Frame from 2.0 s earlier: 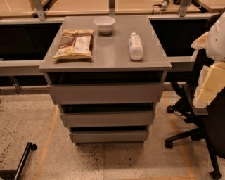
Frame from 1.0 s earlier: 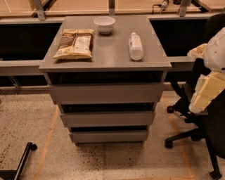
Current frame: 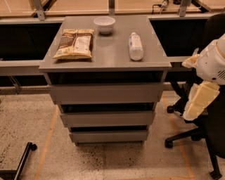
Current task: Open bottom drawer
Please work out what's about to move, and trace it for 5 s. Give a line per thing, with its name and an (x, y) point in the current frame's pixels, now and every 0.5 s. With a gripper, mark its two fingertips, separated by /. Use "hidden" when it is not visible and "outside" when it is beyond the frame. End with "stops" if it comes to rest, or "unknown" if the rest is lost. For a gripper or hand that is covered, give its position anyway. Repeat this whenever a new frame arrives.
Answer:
robot gripper: (187, 118)/(183, 64) (170, 121)/(170, 72) (158, 123)/(160, 79) (156, 127)/(158, 83) (148, 134)/(152, 92) (143, 138)/(148, 97) (143, 138)/(149, 97) (140, 140)/(146, 103) (136, 143)/(143, 109) (133, 145)/(142, 113) (133, 145)/(143, 114)

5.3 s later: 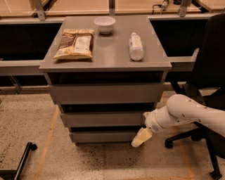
robot gripper: (134, 145)/(144, 114) (133, 145)/(142, 114) (132, 144)/(141, 115) (131, 145)/(140, 117) (132, 147)/(141, 120) (132, 148)/(140, 123) (132, 149)/(140, 126) (131, 150)/(139, 127) (130, 150)/(138, 129) stops

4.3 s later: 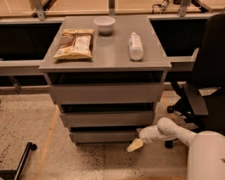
gray drawer: (109, 135) (109, 135) (109, 135) (109, 135) (109, 135) (109, 135) (109, 136) (109, 137) (109, 140) (109, 142) (109, 144)
robot gripper: (129, 150)/(137, 129) (128, 151)/(137, 130) (129, 150)/(138, 129) (129, 149)/(139, 129) (129, 147)/(139, 128) (128, 145)/(138, 127) (127, 143)/(136, 128) (128, 140)/(132, 132) (128, 142)/(129, 137) (127, 147)/(129, 141) (127, 151)/(128, 145)

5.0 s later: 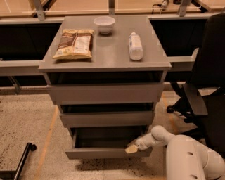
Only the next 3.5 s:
gray drawer: (109, 144) (109, 144) (109, 144) (109, 145) (109, 148) (109, 150) (110, 153) (110, 153)
robot gripper: (127, 151)/(128, 145) (126, 155)/(130, 145) (126, 159)/(132, 145) (126, 162)/(133, 146) (126, 166)/(134, 148) (126, 170)/(135, 151) (127, 174)/(136, 155) (128, 174)/(136, 155)

